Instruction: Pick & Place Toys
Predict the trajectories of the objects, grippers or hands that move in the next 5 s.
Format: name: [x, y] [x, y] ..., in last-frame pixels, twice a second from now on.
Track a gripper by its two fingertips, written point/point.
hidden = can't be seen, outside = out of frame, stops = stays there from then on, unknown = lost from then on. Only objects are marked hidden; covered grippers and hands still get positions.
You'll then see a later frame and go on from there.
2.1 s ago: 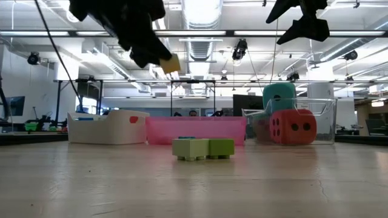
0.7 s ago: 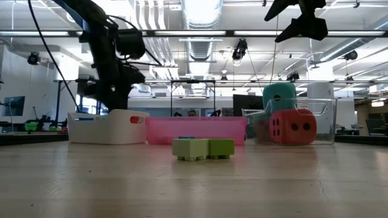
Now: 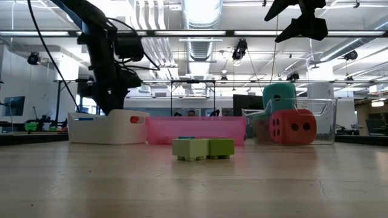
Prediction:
robot's left gripper: [113, 120]/[119, 119] [109, 123]/[115, 123] [109, 124]/[117, 123] [106, 124]/[119, 122] [105, 115]/[119, 113] [135, 94]/[142, 81] [163, 92]/[172, 77] [167, 113]/[177, 106] [181, 124]/[187, 118] [180, 138]/[190, 138] [186, 145]/[196, 145]

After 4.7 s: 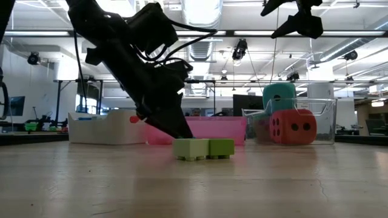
teal blue block: [187, 143] hidden hidden [188, 113] [163, 76] [123, 92] [101, 112] [95, 115] [92, 117] [92, 117] hidden
robot's left gripper: [181, 137]/[191, 137] [187, 147]/[198, 149] [186, 150]/[191, 151] [193, 119]/[197, 117] [169, 75]/[173, 71] [120, 100]/[128, 98] [97, 121]/[106, 121] [94, 121]/[103, 121] [93, 122]/[102, 122] [93, 123]/[102, 123] [87, 124]/[107, 123]

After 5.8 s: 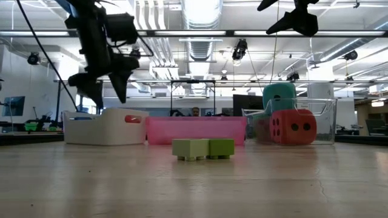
robot's left gripper: [102, 109]/[123, 104] [131, 94]/[144, 81] [153, 84]/[157, 60] [173, 110]/[145, 101] [187, 124]/[151, 124] [197, 134]/[165, 134] [196, 138]/[163, 137] [196, 137]/[161, 137] [196, 151]/[169, 153] [198, 145]/[179, 147] [193, 150]/[181, 151]

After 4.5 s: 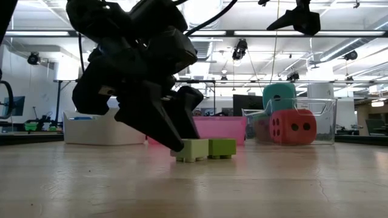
pale green block: [190, 150] [189, 150] [170, 106] [150, 81] [118, 100] [102, 115] [99, 119] hidden hidden hidden hidden
robot's left gripper: [198, 145]/[179, 147] [193, 150]/[181, 151] [177, 124]/[166, 120] [161, 72]/[156, 67] [118, 103]/[126, 101] [102, 117]/[110, 116] [101, 121]/[109, 120] [101, 122]/[109, 122] [97, 122]/[113, 121] [94, 123]/[115, 121] [107, 101]/[123, 95]

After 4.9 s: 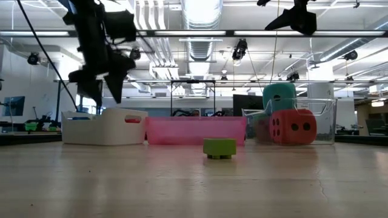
lime green block: [219, 148] [219, 148] [219, 148] [219, 148] [219, 148] [219, 148] [219, 148] [219, 132] [217, 105] [190, 47] [141, 70]
robot's left gripper: [100, 107]/[118, 105] [135, 64]/[138, 43] [172, 83]/[177, 66] [208, 107]/[216, 97] [218, 132]/[232, 132] [215, 141]/[229, 144] [216, 152]/[232, 155] [218, 153]/[226, 153] [217, 110]/[223, 106] [192, 52]/[198, 45] [141, 72]/[147, 68]
robot's right gripper: [259, 6]/[265, 28] [242, 17]/[252, 41] outside/[249, 16] outside outside outside outside outside outside outside outside

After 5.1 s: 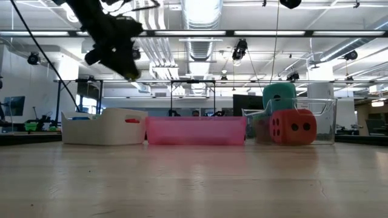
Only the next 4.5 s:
lime green block: [132, 74] [110, 101] [111, 107] [109, 111] [108, 113] [108, 112] [110, 108] [108, 106] [106, 106] [104, 110]
robot's left gripper: [132, 77]/[138, 74] [109, 105]/[117, 104] [110, 111]/[118, 109] [112, 121]/[119, 119] [111, 122]/[120, 119] [105, 123]/[124, 117] [107, 114]/[121, 110] [109, 110]/[126, 102] [100, 111]/[120, 106] [100, 115]/[120, 111]

